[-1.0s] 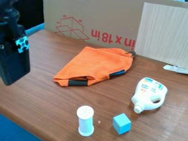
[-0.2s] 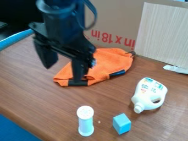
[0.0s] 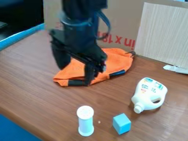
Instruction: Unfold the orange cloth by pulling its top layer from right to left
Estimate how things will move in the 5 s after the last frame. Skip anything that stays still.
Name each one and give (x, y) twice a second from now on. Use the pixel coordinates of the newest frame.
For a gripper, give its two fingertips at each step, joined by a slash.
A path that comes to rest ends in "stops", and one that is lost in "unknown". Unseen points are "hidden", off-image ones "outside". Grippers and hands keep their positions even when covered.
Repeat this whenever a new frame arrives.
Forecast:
orange cloth: (95, 66) (95, 66) (95, 66) (95, 66) (95, 66) (95, 66) (95, 65) (94, 65) (89, 64) (74, 63) (54, 66)
black robot gripper: (61, 69)/(87, 85) (82, 64)/(105, 79) (96, 61)/(116, 74) (101, 63)/(120, 75) (102, 68)/(121, 80) (104, 70)/(117, 78) (107, 70)/(114, 74) (98, 62)/(102, 65) (73, 53)/(77, 55) (37, 47)/(42, 50) (18, 45)/(23, 48)

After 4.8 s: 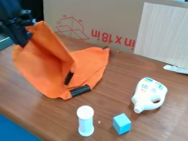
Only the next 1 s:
orange cloth: (58, 63) (49, 71) (43, 75)

